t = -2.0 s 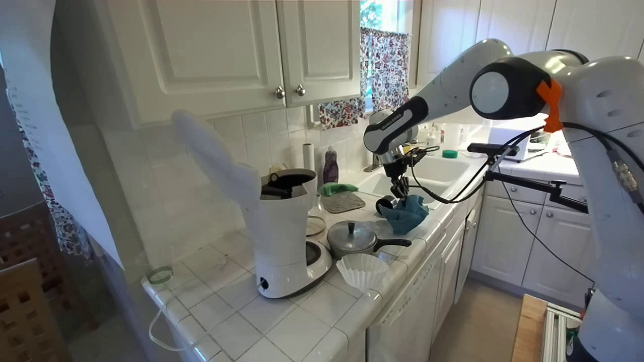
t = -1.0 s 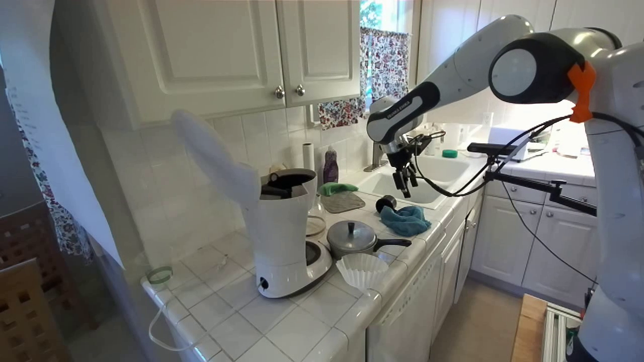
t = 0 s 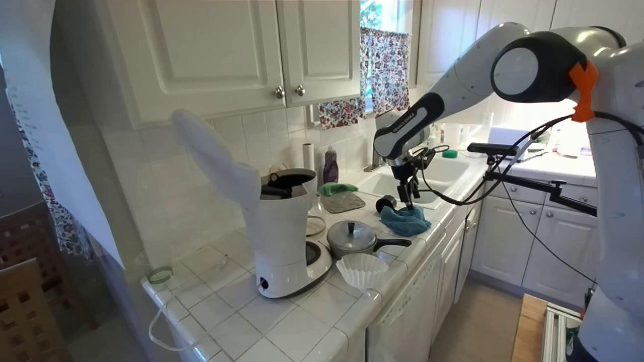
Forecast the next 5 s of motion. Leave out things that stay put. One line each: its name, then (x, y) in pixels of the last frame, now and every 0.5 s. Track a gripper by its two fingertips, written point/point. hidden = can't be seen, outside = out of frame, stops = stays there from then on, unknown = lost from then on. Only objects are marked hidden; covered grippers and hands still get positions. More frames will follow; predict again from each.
blue cloth: (406, 219) (406, 220) (404, 218) (402, 215) (394, 215) (386, 215) (393, 219) (404, 223) (414, 220) (415, 215) (407, 212)
black measuring cup: (385, 205) (385, 205) (383, 204) (380, 203) (374, 202) (368, 200) stops
gripper: (418, 198)/(412, 209) (421, 208)/(416, 218) (418, 215)/(417, 218) (414, 211)/(413, 212) (403, 209)/(403, 210) (393, 212)/(393, 212) (394, 219)/(394, 220) (415, 222)/(415, 223) (431, 218)/(431, 219) (426, 213)/(426, 213) (414, 207)/(413, 208)

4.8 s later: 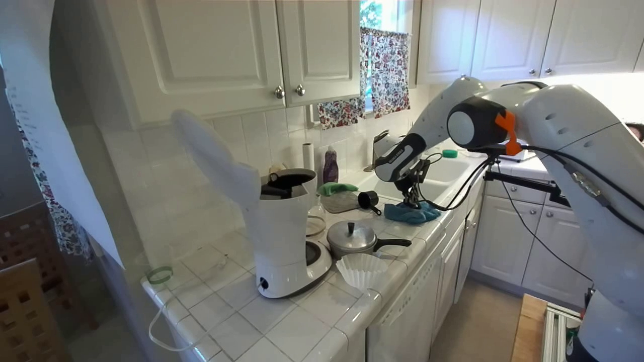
blue cloth: (412, 212) (399, 213) (386, 214) (375, 216) (382, 223) (399, 223) (407, 217) (398, 215) (389, 218) (382, 222) (387, 226)
gripper: (419, 209)/(419, 209) (404, 206)/(404, 207) (386, 208)/(386, 208) (381, 213)/(381, 214) (389, 221)/(389, 222) (409, 221)/(409, 221) (418, 212)/(418, 213) (404, 211)/(404, 212) (390, 212)/(389, 213) (386, 219)/(386, 220) (394, 222)/(394, 223)

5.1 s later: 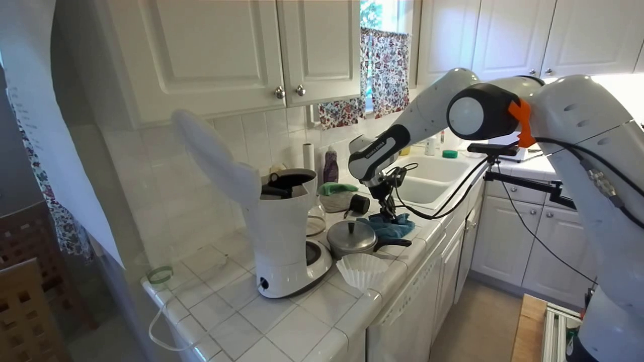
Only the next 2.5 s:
blue cloth: (387, 226) (402, 223) (401, 217) (392, 215) (377, 215) (377, 219)
gripper: (396, 222)/(396, 223) (415, 219)/(415, 220) (416, 209)/(415, 210) (398, 208)/(398, 209) (379, 209)/(379, 210) (381, 214)/(381, 214)

